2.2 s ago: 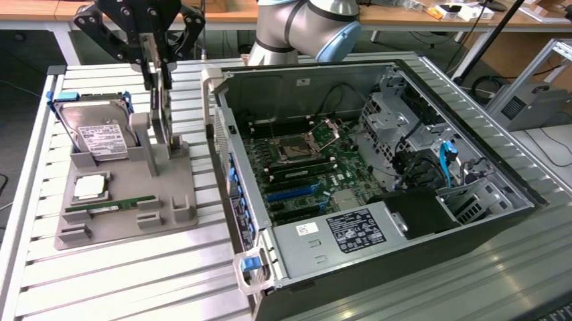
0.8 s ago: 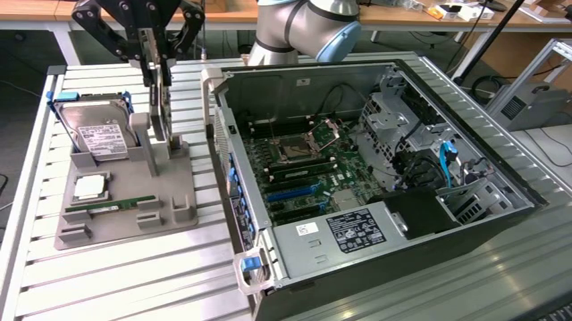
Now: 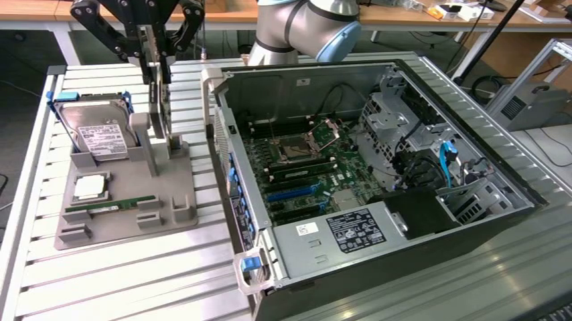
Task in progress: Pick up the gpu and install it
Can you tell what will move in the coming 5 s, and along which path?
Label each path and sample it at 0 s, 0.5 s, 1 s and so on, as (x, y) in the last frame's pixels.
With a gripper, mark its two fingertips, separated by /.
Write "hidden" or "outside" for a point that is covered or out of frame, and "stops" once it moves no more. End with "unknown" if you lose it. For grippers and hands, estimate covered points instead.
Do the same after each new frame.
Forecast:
graphics card: (157, 92) (157, 90) (156, 87) (156, 87) (157, 86) (158, 86) (161, 86) (166, 86) (171, 86) (175, 86) (177, 86)
gripper: (165, 79)/(151, 80) (164, 78)/(150, 78) (164, 75)/(150, 76) (164, 74)/(150, 75) (164, 74)/(150, 75) (166, 74)/(151, 75) (169, 74)/(155, 75) (172, 74)/(159, 75) (176, 74)/(163, 74) (180, 74)/(166, 74) (183, 73)/(169, 74)

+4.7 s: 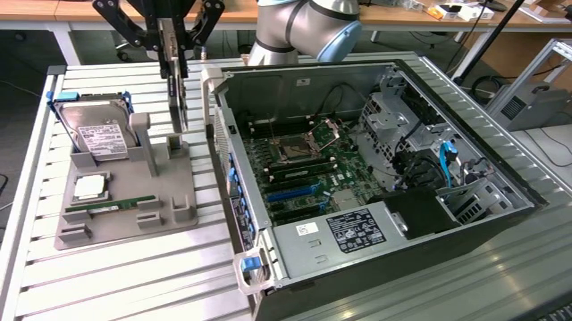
graphics card: (176, 86) (178, 86) (180, 86) (183, 86) (185, 86) (187, 86) (189, 86) (191, 86) (193, 85) stops
gripper: (181, 73)/(167, 74) (184, 73)/(170, 74) (185, 73)/(172, 74) (188, 73)/(174, 74) (190, 73)/(177, 73) (192, 73)/(179, 73) (194, 73)/(181, 73) (196, 72)/(182, 73) (197, 72)/(184, 73) stops

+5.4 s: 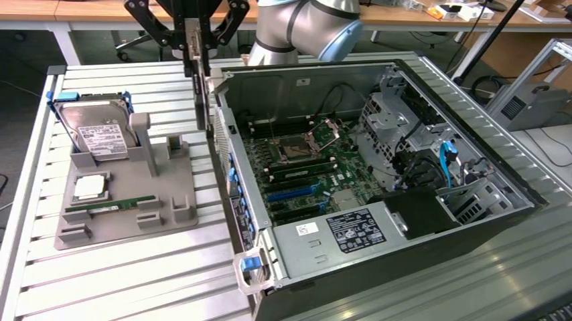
graphics card: (199, 85) (202, 85) (205, 85) (207, 85) (210, 85) (218, 84) (226, 84) (229, 84) (231, 84) (233, 84) (236, 84)
gripper: (203, 72)/(190, 73) (206, 72)/(193, 72) (209, 72)/(196, 72) (211, 71)/(198, 72) (214, 71)/(201, 72) (220, 71)/(207, 71) (227, 70)/(214, 71) (232, 70)/(220, 71) (234, 70)/(221, 70) stops

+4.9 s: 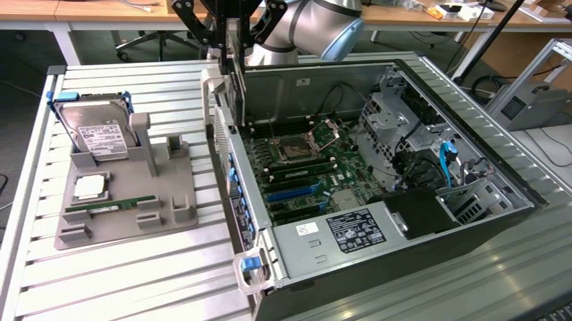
graphics card: (235, 84) (238, 83) (241, 83) (243, 83) (245, 83) (246, 83) (247, 83) (248, 83) (250, 83) stops
gripper: (238, 70)/(225, 70) (240, 69)/(228, 70) (244, 69)/(232, 70) (246, 69)/(234, 70) (247, 69)/(235, 70) (249, 70)/(237, 70) (250, 70)/(238, 70) (251, 70)/(239, 70) (253, 70)/(241, 70) stops

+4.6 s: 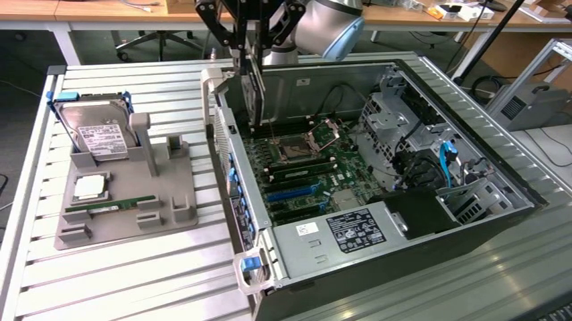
graphics card: (252, 83) (254, 83) (256, 83) (259, 83) (261, 83) (264, 83) (267, 83) (270, 83) (273, 84) (276, 84) (279, 85)
gripper: (255, 70)/(243, 71) (256, 70)/(245, 71) (258, 71)/(247, 71) (261, 71)/(250, 71) (263, 71)/(252, 72) (266, 71)/(254, 72) (268, 72)/(256, 72) (271, 72)/(260, 72) (274, 72)/(263, 73) (277, 72)/(266, 73) (280, 73)/(269, 73)

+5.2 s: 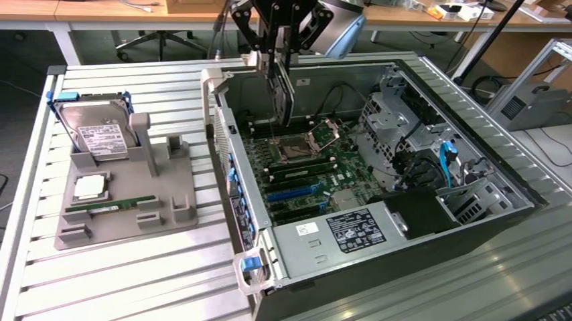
graphics card: (280, 85) (282, 85) (283, 85) (285, 86) (287, 86) (288, 87) (290, 88) (292, 89) (293, 90) stops
gripper: (281, 73)/(270, 73) (283, 73)/(272, 74) (285, 74)/(274, 74) (286, 74)/(275, 74) (287, 74)/(276, 75) (290, 75)/(279, 75) (292, 75)/(281, 76) (294, 76)/(283, 77) (295, 77)/(285, 77) (298, 78)/(287, 79) (300, 79)/(290, 79)

